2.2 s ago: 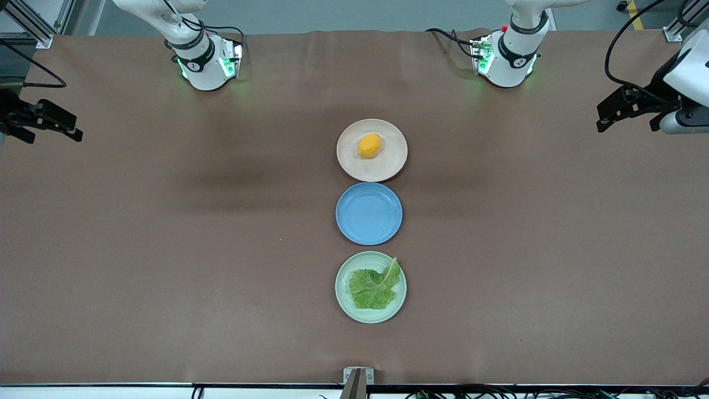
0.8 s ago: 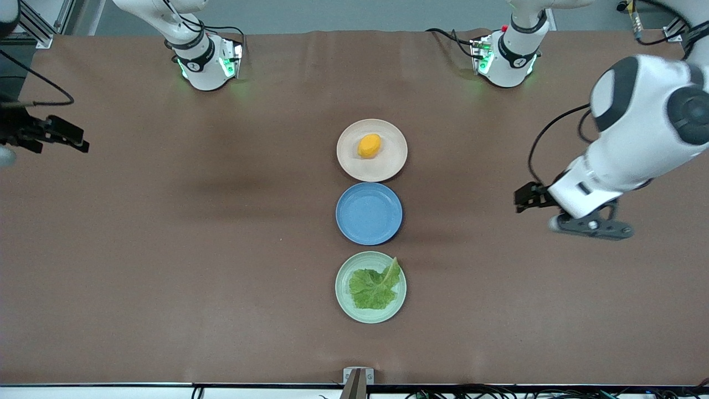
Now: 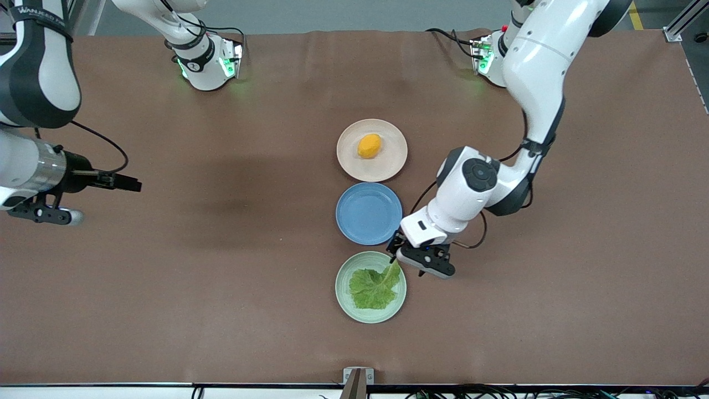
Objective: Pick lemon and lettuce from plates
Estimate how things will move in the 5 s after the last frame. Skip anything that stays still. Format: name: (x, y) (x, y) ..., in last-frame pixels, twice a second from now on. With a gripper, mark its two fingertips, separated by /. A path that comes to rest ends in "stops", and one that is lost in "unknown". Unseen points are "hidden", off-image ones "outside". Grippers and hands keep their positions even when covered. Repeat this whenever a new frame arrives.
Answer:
yellow lemon: (369, 145) (369, 145) (369, 145) (369, 145) (369, 145) (368, 146) (353, 160) (298, 187) (231, 205) (200, 205) (197, 202)
green lettuce leaf: (374, 286) (374, 286) (374, 287) (372, 289) (370, 294) (392, 303) (462, 290) (518, 258) (525, 245) (529, 241) (531, 239)
robot's left gripper: (392, 261)/(419, 273) (378, 272)/(399, 282) (377, 272)/(394, 281) (381, 274)/(387, 277) (383, 278)/(384, 279) (396, 291)/(397, 292) (481, 274)/(483, 274) (537, 240)/(539, 241) (542, 229)/(544, 229) (533, 227)/(549, 231) (571, 235)/(611, 240)
robot's right gripper: (103, 182)/(138, 187) (194, 175)/(226, 190) (287, 157)/(310, 176) (335, 133)/(355, 151) (353, 139)/(371, 157) (361, 136)/(378, 152) (358, 148)/(370, 160) (299, 181)/(314, 192) (226, 195)/(244, 201) (193, 198)/(211, 199) (192, 195)/(210, 194)

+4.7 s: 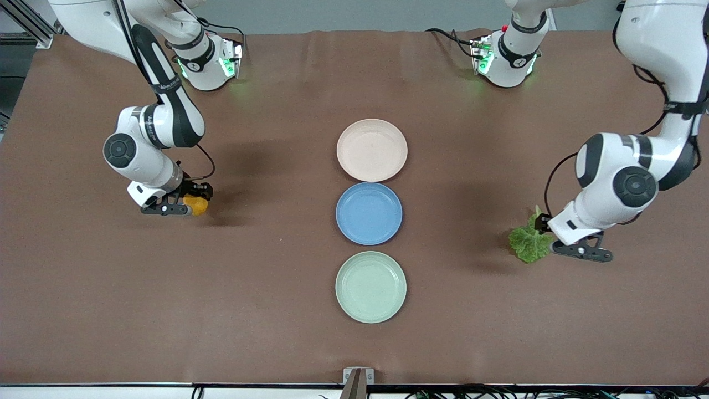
robot's left gripper: (541, 232)/(568, 237) (599, 233)/(645, 238) (626, 204)/(674, 205) (639, 153)/(690, 152) (623, 118)/(670, 118) (613, 114)/(661, 114) (608, 115)/(656, 115) stops
robot's right gripper: (189, 197)/(207, 197) (193, 193)/(211, 193) (194, 195)/(211, 195) (194, 204)/(211, 203) (185, 208)/(213, 206) (145, 212)/(178, 211) (89, 204)/(129, 204) (60, 193)/(100, 195) (58, 194)/(98, 196) (50, 189)/(92, 189) (41, 167)/(84, 165)

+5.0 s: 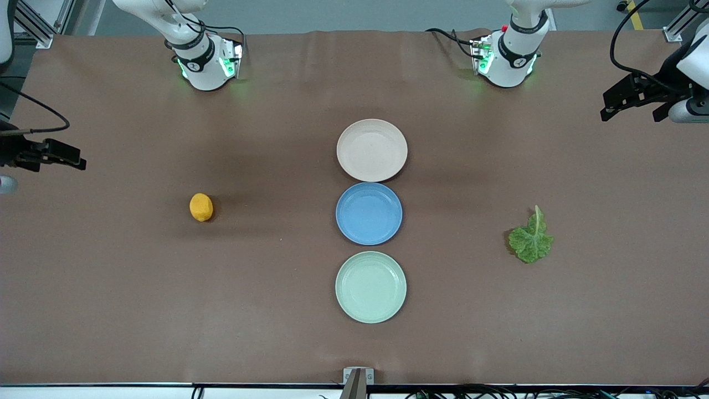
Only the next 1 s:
robot's right gripper: (41, 167)/(83, 165) (26, 144)/(70, 142) (36, 138)/(79, 135)

